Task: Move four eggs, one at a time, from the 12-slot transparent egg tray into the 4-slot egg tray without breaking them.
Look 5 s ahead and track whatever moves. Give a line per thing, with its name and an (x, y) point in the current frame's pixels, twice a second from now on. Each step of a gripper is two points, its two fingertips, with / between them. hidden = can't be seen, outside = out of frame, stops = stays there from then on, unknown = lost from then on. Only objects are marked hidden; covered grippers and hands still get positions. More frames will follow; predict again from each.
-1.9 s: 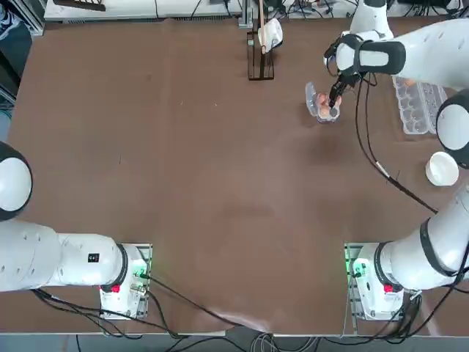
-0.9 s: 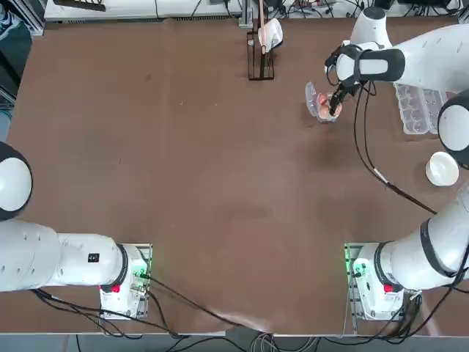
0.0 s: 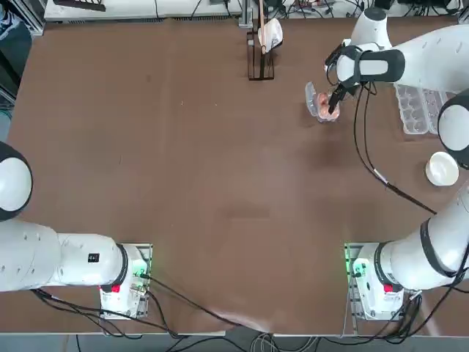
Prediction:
right gripper: (331, 113)/(338, 99) (337, 106)/(344, 92) (364, 89)/(369, 76) (394, 78)/(397, 62) (410, 75)/(412, 55) (410, 76)/(409, 56) (412, 84)/(409, 65) (411, 89)/(408, 70) stops

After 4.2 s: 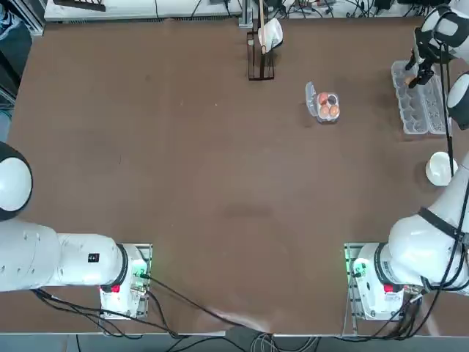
brown egg: (410, 79) (410, 79) (410, 79) (410, 79) (411, 79) (412, 73) (407, 64) (386, 67) (365, 73) (348, 79) (339, 87)
right gripper: (411, 87)/(407, 69) (410, 88)/(407, 71) (410, 89)/(407, 72) (411, 88)/(407, 73) (411, 86)/(408, 73) (413, 80)/(409, 66) (408, 70)/(406, 56) (384, 72)/(387, 60) (361, 77)/(367, 67) (343, 83)/(351, 74) (333, 91)/(343, 82)

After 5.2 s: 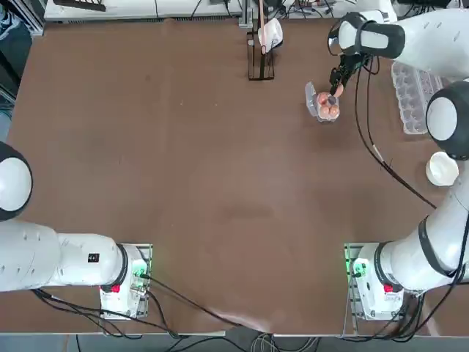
right gripper: (332, 94)/(341, 86) (331, 98)/(340, 90) (330, 100)/(340, 92) (330, 100)/(341, 92) (329, 100)/(343, 91) (331, 88)/(346, 79) (347, 61)/(365, 53) (371, 42)/(391, 36) (379, 29)/(402, 25) (380, 27)/(405, 28) (380, 29)/(405, 29)

